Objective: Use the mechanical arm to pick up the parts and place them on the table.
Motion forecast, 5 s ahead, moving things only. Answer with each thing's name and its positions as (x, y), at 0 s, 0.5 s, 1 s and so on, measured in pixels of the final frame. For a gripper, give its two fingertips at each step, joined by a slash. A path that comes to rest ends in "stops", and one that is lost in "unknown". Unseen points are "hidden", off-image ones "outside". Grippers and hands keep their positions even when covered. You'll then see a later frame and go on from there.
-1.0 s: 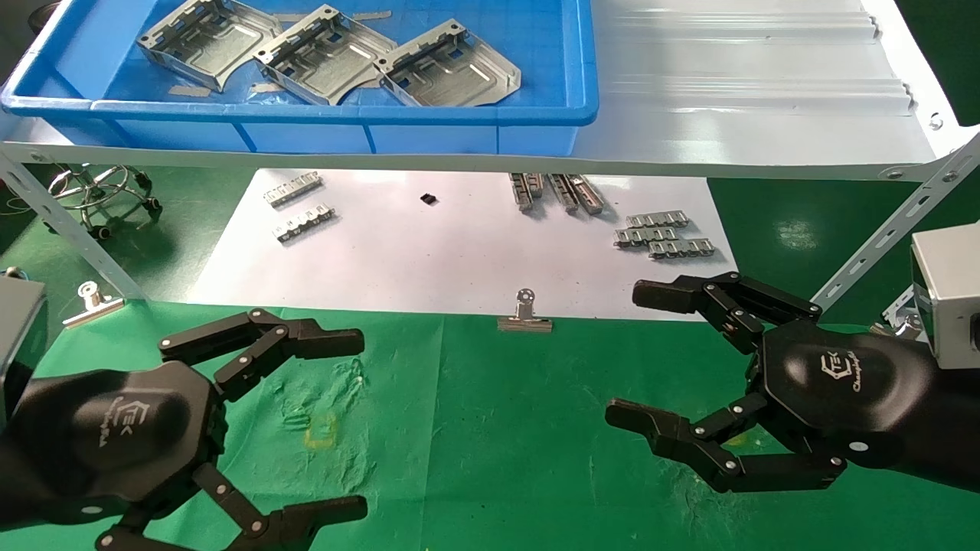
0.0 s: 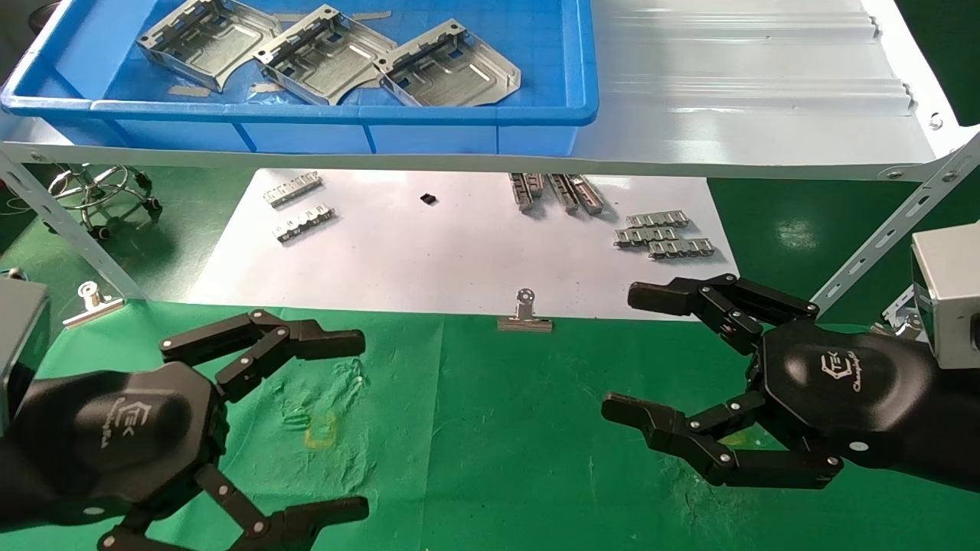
stamped metal bracket: (328, 55) (328, 55) (328, 55) (328, 55) (328, 55) (328, 55) (328, 55) (326, 51) (315, 15) (327, 47) (307, 149)
robot's left gripper: (333, 485)/(333, 359) (352, 336)/(330, 246) (351, 132)/(306, 78) (337, 57)/(288, 18) (314, 56)/(263, 20) (304, 54)/(253, 21) (306, 51)/(268, 26) (302, 47)/(286, 36) (295, 3)/outside (301, 6)/outside (281, 119)/(276, 107)
robot's right gripper: (569, 404)/(591, 296) (561, 385)/(578, 306) (556, 357)/(564, 325) (557, 345)/(559, 337) stops

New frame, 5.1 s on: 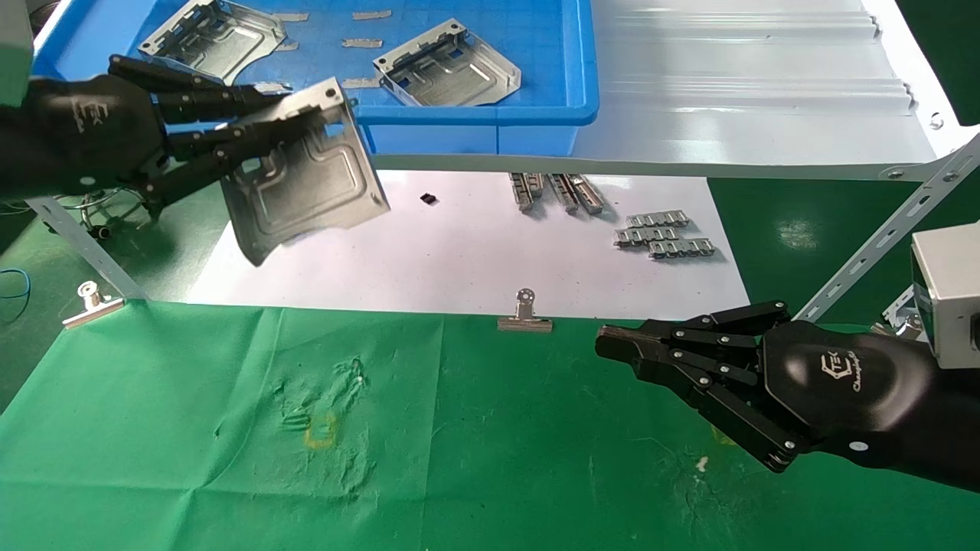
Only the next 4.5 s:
stamped metal bracket: (302, 171) (305, 370) (302, 480) (314, 439) stops
robot's left gripper: (280, 146)/(277, 134) (299, 352)/(299, 339) (304, 433)/(306, 422) (314, 415)/(316, 405) (318, 408)/(320, 391) (334, 415)/(336, 369) (344, 427)/(342, 349) (345, 441)/(341, 343) (338, 471)/(338, 356) (328, 524)/(335, 383)
robot's right gripper: (557, 343)/(559, 338) (557, 343)/(559, 338) (557, 343)/(559, 338) (557, 343)/(559, 338) (557, 343)/(559, 338) (557, 344)/(559, 338) (556, 353)/(562, 329) (560, 380)/(575, 309) (568, 402)/(589, 297) (572, 407)/(594, 294)

